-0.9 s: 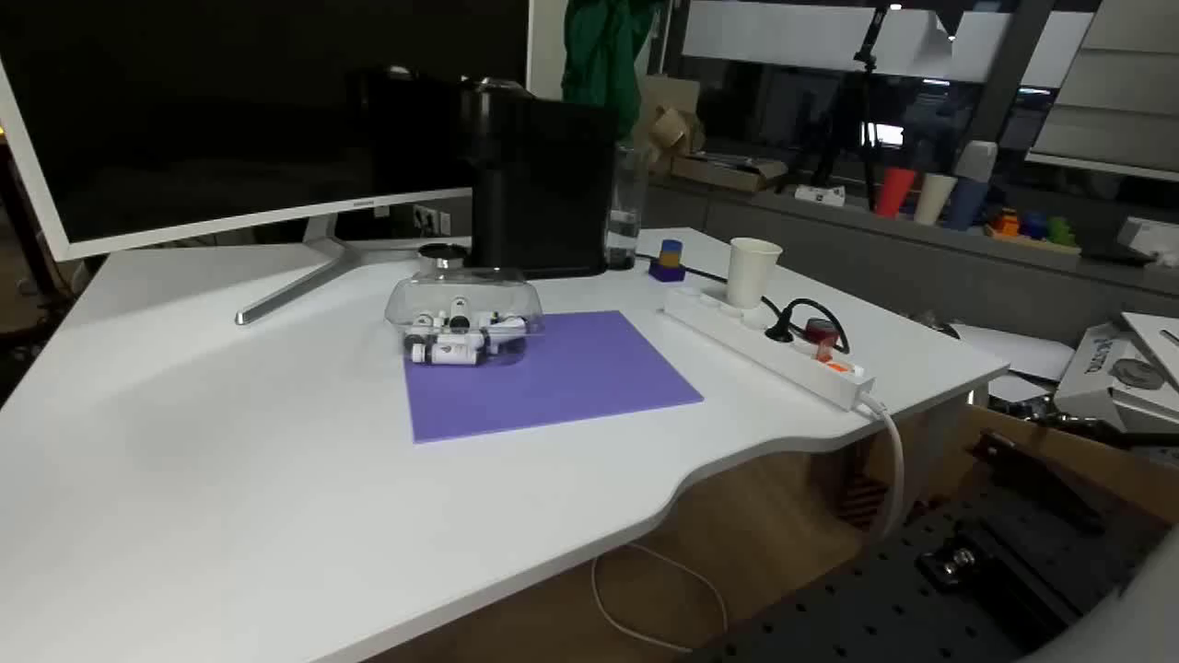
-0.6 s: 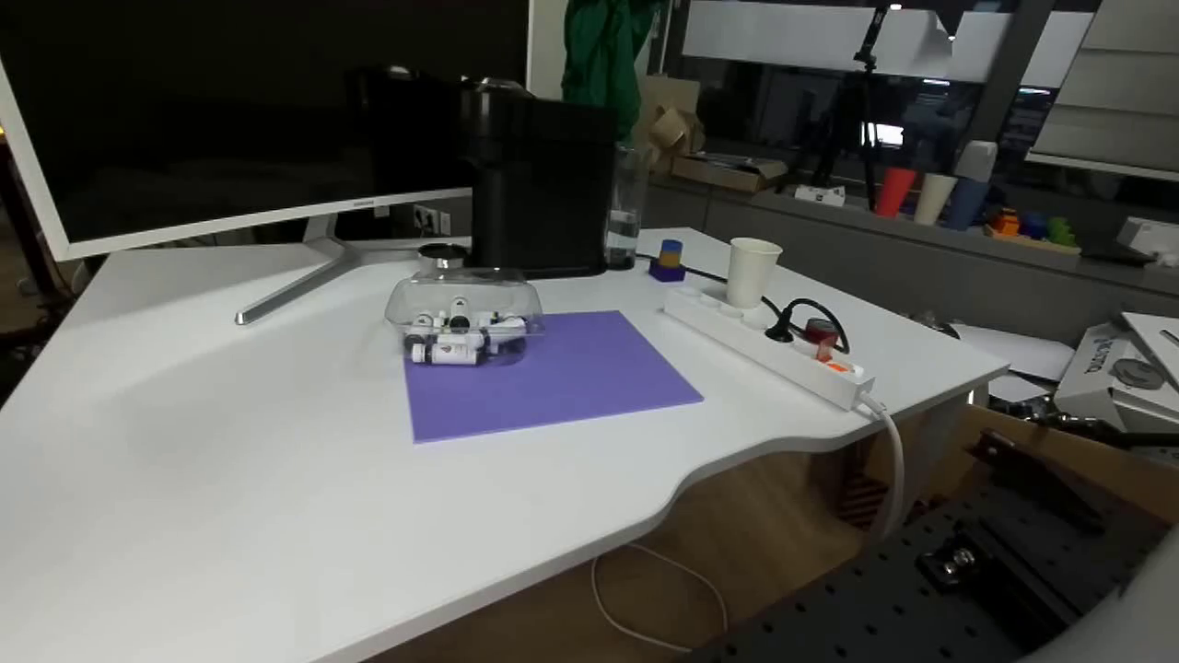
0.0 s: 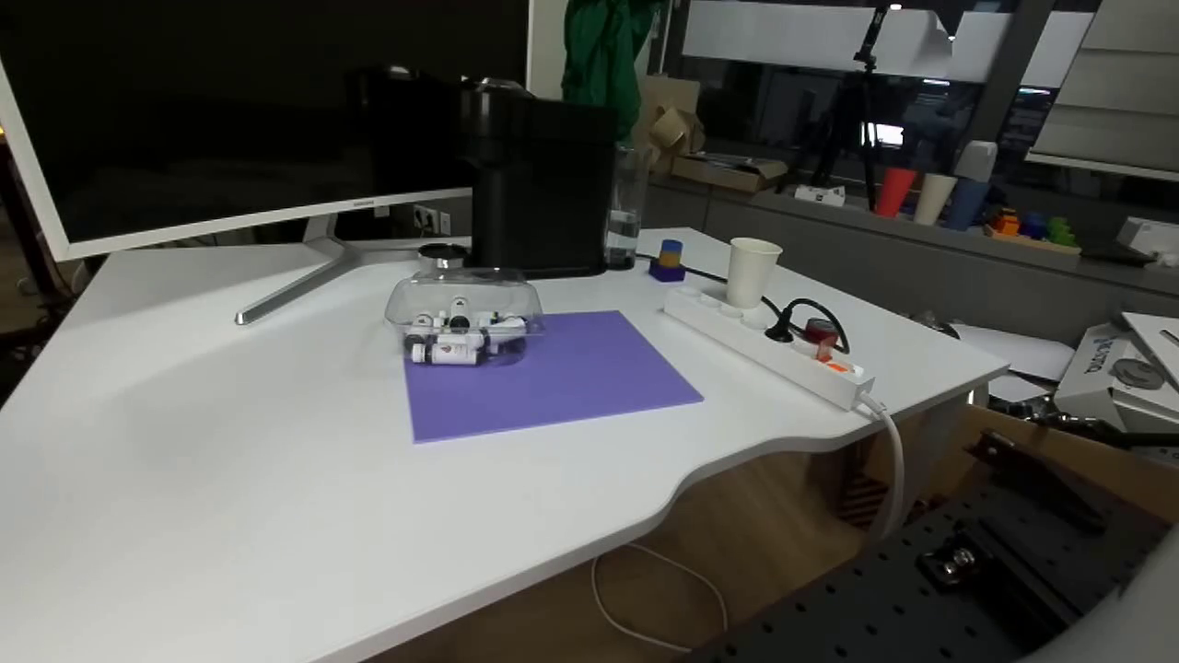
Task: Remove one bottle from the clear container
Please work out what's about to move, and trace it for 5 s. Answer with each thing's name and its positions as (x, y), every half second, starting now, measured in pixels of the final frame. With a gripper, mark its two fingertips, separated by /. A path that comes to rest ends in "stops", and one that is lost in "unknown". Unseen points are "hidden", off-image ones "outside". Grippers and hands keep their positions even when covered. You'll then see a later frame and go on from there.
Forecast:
small white bottle with black cap: (459, 315) (459, 315) (459, 315) (459, 315) (459, 315) (459, 315) (459, 315) (459, 315) (459, 315) (454, 310) (502, 264)
black two-finger gripper: outside (572, 61)/(665, 65) (566, 118)/(658, 122) (553, 150)/(643, 154) (538, 192)/(625, 196) (497, 241)/(577, 246) (463, 273)/(539, 278) (439, 290)/(513, 296) (432, 309)/(485, 314) (440, 310)/(464, 312) (487, 264)/(511, 265)

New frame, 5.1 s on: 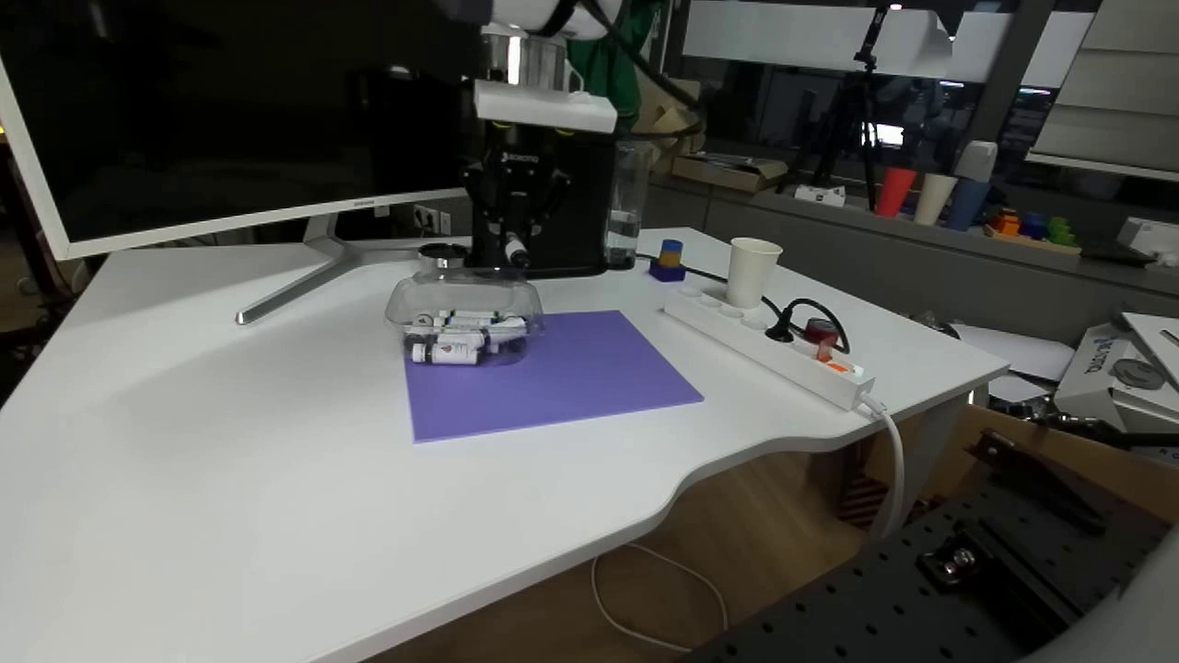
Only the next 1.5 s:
small white bottle with black cap: (516, 250) (551, 287) (587, 323) (615, 352)
black two-finger gripper: (501, 250)/(525, 252) (533, 277)/(568, 279) (564, 303)/(612, 306) (589, 324)/(647, 328)

